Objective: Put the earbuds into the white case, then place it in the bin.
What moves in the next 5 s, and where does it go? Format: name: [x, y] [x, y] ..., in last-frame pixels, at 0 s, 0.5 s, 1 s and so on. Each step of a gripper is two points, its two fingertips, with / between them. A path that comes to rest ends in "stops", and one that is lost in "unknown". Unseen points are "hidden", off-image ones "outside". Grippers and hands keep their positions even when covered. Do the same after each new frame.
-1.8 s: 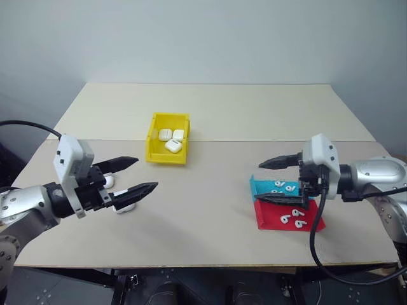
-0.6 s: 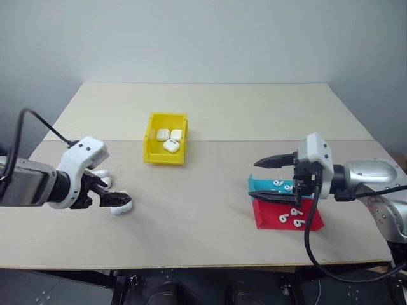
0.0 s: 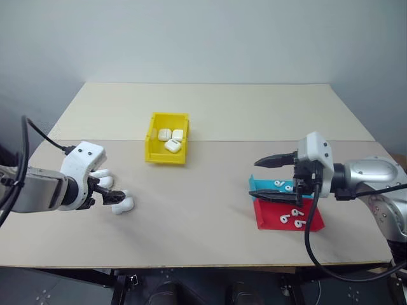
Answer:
white earbud case: [122, 201] [122, 201] [122, 201] [122, 201] [132, 201] stops
left gripper: [104, 187]/[126, 195] [95, 201]/[100, 203] [107, 206]/[110, 208] [112, 198]/[114, 200] [125, 190]/[127, 192] [144, 187]/[146, 189] [137, 190]/[138, 202] [130, 193]/[130, 214] [126, 194]/[126, 221] [133, 192]/[133, 216] [134, 192]/[133, 215]
right gripper: [254, 164]/[249, 193] [252, 168]/[246, 196] [249, 170]/[241, 198] [249, 169]/[240, 198] [248, 170]/[238, 200] [247, 173]/[237, 203] [245, 172]/[236, 202] [244, 171]/[234, 201] [242, 170]/[232, 200] [241, 172]/[231, 202] [240, 175]/[231, 205]

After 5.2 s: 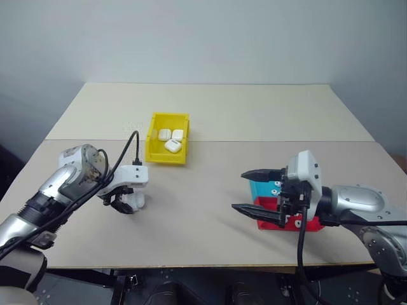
white earbud case: [134, 201] [129, 201] [149, 155] [191, 163] [200, 175] [204, 180] [203, 182] [202, 184] [200, 192] [206, 191] [203, 176]
white earbud: [285, 219] [285, 219] [285, 219] [285, 219] [285, 219] [285, 219] [285, 219] [282, 216] [270, 203] [245, 166] [235, 131]
left gripper: [133, 191]/[134, 212] [127, 193]/[132, 214] [142, 152]/[162, 169] [185, 158]/[203, 181] [195, 167]/[210, 195] [199, 172]/[214, 201] [198, 174]/[214, 202] [197, 177]/[213, 205] [195, 184]/[212, 211] [201, 183]/[218, 212] [198, 170]/[215, 197]
right gripper: [240, 175]/[231, 205] [240, 177]/[231, 207] [239, 168]/[233, 196] [259, 170]/[255, 198] [283, 196]/[286, 217] [285, 206]/[292, 224] [283, 210]/[288, 224] [281, 211]/[283, 220] [270, 199]/[270, 208] [244, 163]/[242, 172] [235, 130]/[229, 137]

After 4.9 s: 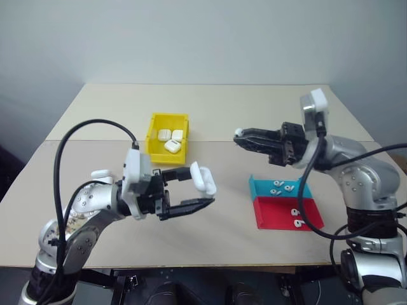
white earbud case: [203, 179] [205, 165] [211, 161] [217, 160] [223, 162] [225, 163] [220, 161] [217, 161] [216, 162] [214, 164] [212, 165]
white earbud: [238, 133] [221, 125] [219, 133] [221, 144] [227, 148] [229, 155] [223, 154] [219, 154] [218, 155] [217, 157] [214, 157]
left gripper: [198, 172]/[215, 200] [201, 159]/[216, 184] [206, 155]/[220, 180] [212, 154]/[226, 180] [219, 156]/[232, 183] [222, 156]/[235, 183] [216, 154]/[229, 180] [212, 154]/[227, 180] [211, 156]/[227, 181] [210, 158]/[226, 183] [207, 159]/[224, 183]
right gripper: [238, 132]/[233, 139] [221, 123]/[216, 131] [219, 132]/[213, 140] [220, 142]/[214, 151] [227, 145]/[221, 155] [228, 147]/[225, 166] [244, 134]/[238, 160] [262, 144]/[261, 172] [273, 167]/[280, 188] [270, 179]/[280, 192] [268, 183]/[275, 194]

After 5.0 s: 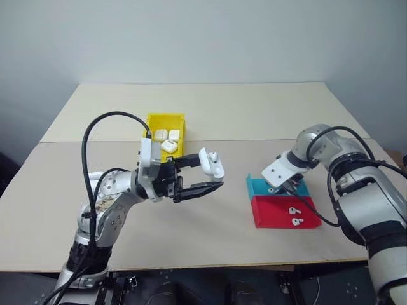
white earbud case: [212, 165] [210, 164] [208, 165] [213, 160] [220, 157] [226, 157] [227, 158] [226, 159] [232, 162] [236, 161] [219, 141]
white earbud: [214, 157] [211, 156] [210, 157] [215, 153] [222, 149] [229, 149] [230, 150] [229, 151] [234, 155] hidden hidden
white earbud: [272, 191] [272, 191] [269, 191] [262, 156] [254, 148] [239, 151] [234, 157] [232, 162] [237, 167] [239, 167] hidden
left gripper: [207, 159]/[224, 183] [204, 158]/[222, 182] [203, 159]/[221, 183] [208, 155]/[225, 180] [216, 151]/[231, 176] [222, 151]/[236, 177] [223, 152]/[237, 178] [222, 153]/[236, 177] [229, 156]/[240, 180] [232, 155]/[243, 179] [213, 136]/[228, 155]
right gripper: [268, 184]/[275, 194] [269, 185]/[273, 194] [267, 187]/[270, 194] [261, 153]/[260, 162] [254, 145]/[250, 155] [239, 148]/[233, 158] [235, 152]/[231, 170] [235, 153]/[232, 183] [232, 143]/[230, 152] [224, 155]/[223, 159] [243, 139]/[243, 142]

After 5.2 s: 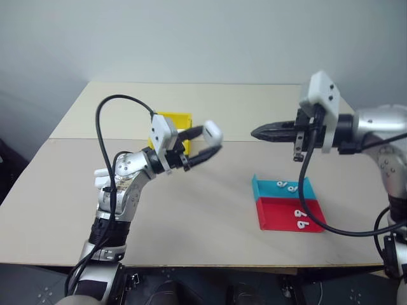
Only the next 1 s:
white earbud case: [212, 133] [184, 128] [167, 135]
left gripper: [206, 128]/[222, 146] [176, 124]/[194, 130] [159, 128]/[179, 127]
right gripper: [251, 132]/[251, 135] [245, 145]/[245, 147] [240, 148]/[239, 151]

